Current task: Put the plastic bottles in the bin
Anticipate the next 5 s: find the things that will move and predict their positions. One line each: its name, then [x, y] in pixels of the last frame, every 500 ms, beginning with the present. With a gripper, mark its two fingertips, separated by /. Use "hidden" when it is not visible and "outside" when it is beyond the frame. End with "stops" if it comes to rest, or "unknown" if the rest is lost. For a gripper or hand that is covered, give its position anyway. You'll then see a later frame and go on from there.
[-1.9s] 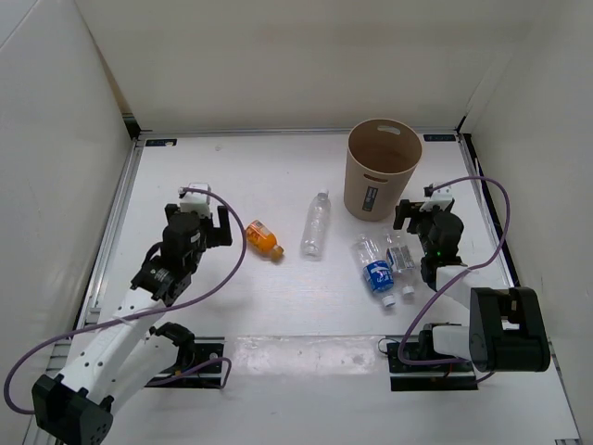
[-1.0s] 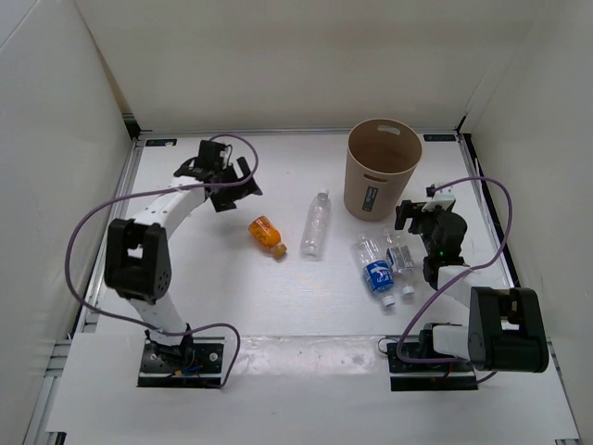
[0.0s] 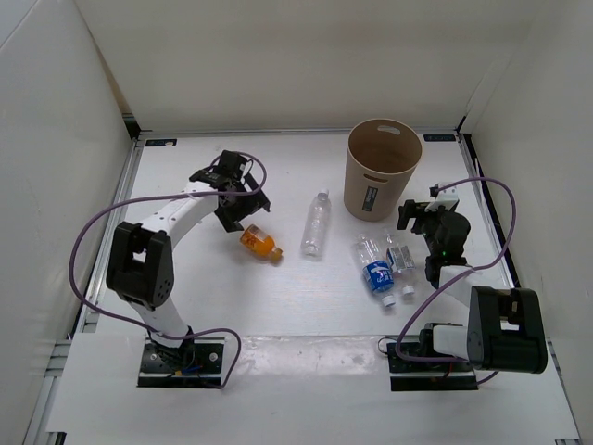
orange bottle: [260, 244] [259, 247] [260, 244] [264, 240] [265, 241] [267, 238] [271, 232] [274, 214] [311, 123] [357, 102] [365, 141]
robot's left gripper: [243, 227]/[267, 211] [230, 236]/[254, 217] [226, 242]/[246, 219] [240, 237]/[260, 216] [244, 245]/[265, 227] [250, 240]/[272, 222] [260, 243]/[280, 226] [263, 217]/[279, 202] [281, 98]/[292, 79] [350, 96]/[364, 84] [355, 133]/[373, 124]

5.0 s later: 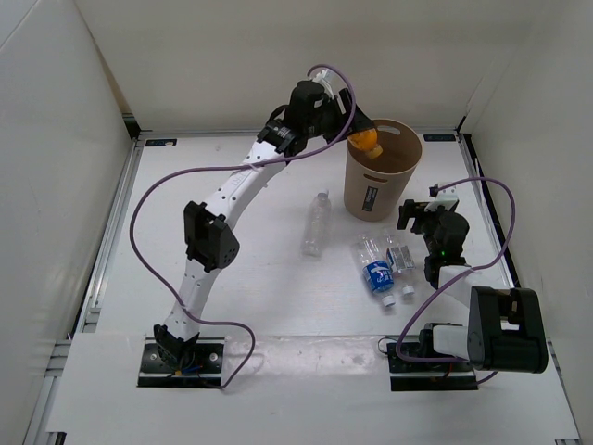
clear unlabeled bottle: [315, 224] [315, 224] [315, 224] [315, 224] [315, 224] [315, 224] [313, 224] [304, 175] [310, 85] [367, 90] [379, 109]
robot's left gripper: [355, 133]/[373, 124] [356, 133]/[377, 124] [328, 104]/[352, 97] [261, 104]/[289, 98] [285, 184]/[310, 184] [304, 212]/[329, 215] [305, 224]/[327, 225] [296, 196]/[314, 195] [302, 92]/[320, 88] [365, 105]/[381, 104] [370, 116]/[389, 116]

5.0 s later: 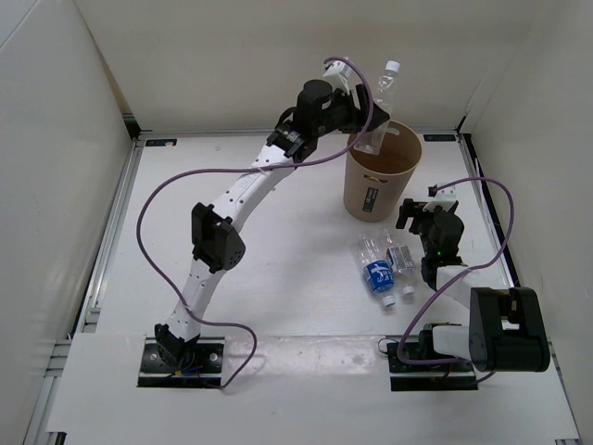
clear unlabeled bottle: [379, 109] [394, 148] [387, 146] [387, 146] [388, 146] [388, 146] [388, 146] [388, 146] [385, 147] [382, 147] [374, 145]
robot's left gripper: [370, 116]/[389, 116] [360, 120]/[386, 120] [237, 138]/[266, 133] [216, 182]/[245, 175] [209, 202]/[238, 195] [204, 214]/[234, 208] [200, 221]/[230, 215] [191, 222]/[220, 213] [193, 227]/[221, 215] [195, 231]/[222, 220] [190, 235]/[218, 223]
robot's right gripper: [403, 206]/[432, 207] [403, 206]/[432, 207] [401, 206]/[430, 207] [408, 182]/[440, 181] [401, 230]/[429, 226] [389, 253]/[415, 250] [400, 253]/[428, 256] [395, 252]/[422, 250] [398, 253]/[424, 253] [385, 253]/[410, 251] [386, 259]/[412, 259]

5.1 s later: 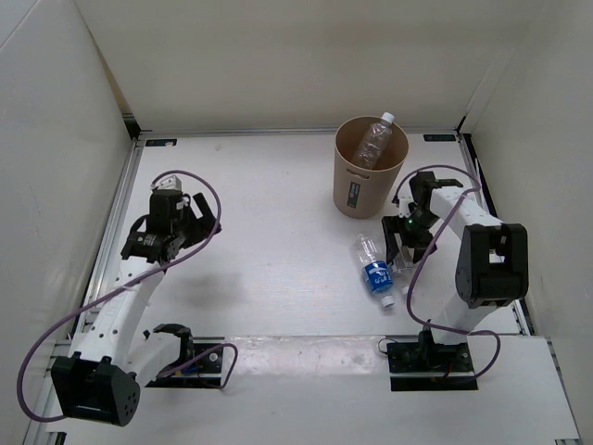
small clear labeled bottle: [399, 261] [411, 257] [427, 217] [445, 135] [421, 94] [393, 119] [379, 161] hidden hidden hidden hidden
robot's left gripper: [190, 236]/[218, 224] [191, 237]/[218, 224] [198, 224]/[225, 211] [199, 221]/[226, 208] [199, 224]/[226, 211] [199, 225]/[226, 211] [199, 224]/[226, 211] [198, 226]/[225, 213] [197, 239]/[224, 226] [196, 244]/[223, 231] [191, 250]/[218, 235]
robot's right gripper: [388, 262]/[413, 262] [406, 260]/[424, 262] [418, 223]/[434, 230] [438, 140]/[453, 149] [413, 100]/[427, 105] [389, 124]/[402, 127] [392, 114]/[413, 118] [390, 119]/[414, 113] [352, 272]/[359, 240] [361, 275]/[373, 252] [371, 276]/[389, 257]

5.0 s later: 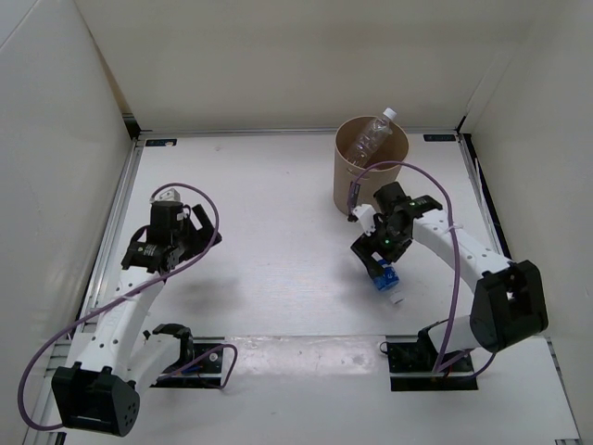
clear unlabeled bottle: [369, 139] [369, 139] [369, 139] [369, 139] [369, 139] [369, 139] [369, 140] [372, 144] [376, 148] stops
blue-label bottle: [379, 268] [378, 270] [365, 278] [363, 283] [362, 284] [354, 254] [343, 172] [360, 130] [360, 136] [353, 148] [352, 153]
robot's left gripper: [191, 250]/[218, 235] [191, 253]/[219, 239] [192, 249]/[220, 235] [191, 249]/[219, 236] [185, 251]/[214, 237] [188, 245]/[217, 232] [192, 233]/[220, 220] [188, 233]/[216, 220] [186, 239]/[213, 225] [186, 234]/[213, 221] [173, 223]/[203, 213]
robot's right gripper: [372, 276]/[389, 257] [374, 284]/[389, 264] [373, 292]/[380, 268] [379, 294]/[377, 267] [380, 284]/[377, 274] [379, 279]/[378, 268] [355, 174]/[361, 162] [365, 132]/[374, 125] [362, 142]/[388, 127] [384, 124]/[417, 112] [393, 159]/[430, 149]

